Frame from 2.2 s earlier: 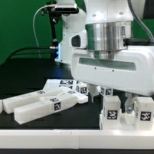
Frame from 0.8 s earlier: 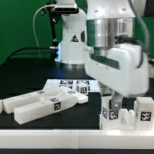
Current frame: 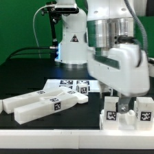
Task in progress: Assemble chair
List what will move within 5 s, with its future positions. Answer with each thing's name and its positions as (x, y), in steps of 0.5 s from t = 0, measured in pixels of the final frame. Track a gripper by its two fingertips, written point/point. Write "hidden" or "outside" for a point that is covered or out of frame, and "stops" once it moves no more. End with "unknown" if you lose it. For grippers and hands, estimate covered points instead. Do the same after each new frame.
white chair leg: (111, 114) (111, 114) (111, 114) (111, 113) (110, 113) (108, 112) stops
white chair leg: (145, 114) (145, 114) (145, 114) (144, 113) (143, 114) (141, 114) stops
gripper: (109, 100)/(119, 110) (99, 103)/(124, 109) (98, 105)/(128, 109) (106, 105)/(117, 108) (111, 103)/(111, 108) (110, 102)/(107, 109) (118, 91)/(118, 101) (116, 91)/(121, 100) (105, 87)/(126, 92) (95, 90)/(125, 91) (92, 90)/(121, 90)

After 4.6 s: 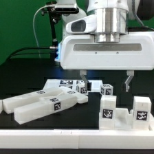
white chair seat: (123, 120) (123, 120) (123, 120) (123, 120) (124, 120) (123, 119) (122, 117) (117, 101) (118, 91) (117, 89) (115, 93)
white chair leg: (108, 112) (108, 112) (108, 112) (108, 112) (109, 113) (108, 110) (108, 106) (101, 92) (104, 92) (105, 97) (104, 106)
white chair leg: (141, 114) (141, 114) (141, 114) (141, 114) (142, 114) (142, 112) (141, 111) (136, 95) (139, 94) (138, 97) (136, 106)
gripper: (93, 90)/(122, 91) (91, 90)/(120, 91) (89, 101)/(118, 103) (90, 122)/(119, 124) (97, 126)/(117, 127) (100, 126)/(102, 127) (98, 122)/(100, 122) (94, 99)/(95, 99) (97, 90)/(98, 90) (94, 86)/(95, 86) (94, 93)/(95, 93)

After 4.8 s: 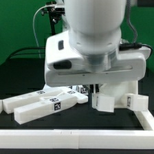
white chair seat: (115, 91) (115, 97) (114, 102) (111, 102) (116, 105) (120, 105) (120, 104) stops
white chair leg: (105, 103) (103, 111) (101, 117) (95, 117) (99, 122) (104, 122) stops
white chair leg: (136, 102) (134, 111) (131, 119) (126, 121) (131, 125) (135, 125) stops
gripper: (93, 91)/(95, 91) (93, 93)/(94, 93) (93, 100)/(95, 100) (91, 100)/(92, 100) (91, 103)/(93, 104) (100, 105)/(102, 105) (95, 106)/(105, 107) (83, 106)/(111, 108) (67, 91)/(98, 93) (67, 96)/(99, 98) (47, 93)/(76, 97)

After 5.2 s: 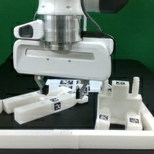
white chair backrest: (47, 102) (47, 102) (47, 102) (47, 102) (47, 102) (47, 102) (49, 102) (46, 96) (48, 79) (60, 66) (77, 58)
gripper: (48, 94)/(76, 97) (34, 93)/(60, 98) (35, 94)/(59, 99) (28, 98)/(47, 104) (30, 101)/(48, 108) (35, 104)/(49, 113) (43, 106)/(55, 115) (43, 106)/(49, 110) (44, 80)/(51, 83) (49, 76)/(56, 79) (88, 61)/(101, 63)

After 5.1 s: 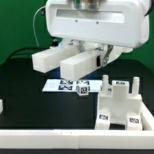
white chair seat: (120, 104) (120, 104) (120, 104) (120, 104) (120, 104) (119, 103) (119, 104) (118, 105) (115, 106) stops
white chair leg: (103, 122) (103, 122) (103, 122) (103, 122) (103, 122) (102, 121) (103, 122) (102, 124) (100, 125) stops
white chair leg: (134, 124) (134, 124) (134, 124) (134, 124) (134, 124) (133, 124) (133, 124) (133, 126) (131, 126) stops
white chair backrest: (80, 57) (103, 58) (117, 60) (119, 63) (121, 66) (121, 72) (122, 78) (121, 81) (117, 88) (116, 90) (116, 90)
gripper: (87, 62)/(99, 64) (117, 62)/(131, 64) (126, 64)/(140, 66) (135, 68)/(148, 69) (131, 70)/(144, 70) (130, 74)/(143, 75) (130, 81)/(143, 82) (131, 84)/(144, 85) (124, 83)/(153, 85) (123, 76)/(153, 78) (125, 64)/outside

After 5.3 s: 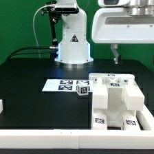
gripper: (122, 63)/(152, 63) (114, 57)/(142, 57) (108, 60)/(132, 60) (105, 62)/(129, 61) (104, 64)/(126, 64) (102, 67)/(124, 67) (99, 80)/(120, 82) (101, 88)/(121, 90) (101, 90)/(118, 92) (105, 90)/(114, 91) (112, 62)/(121, 62)

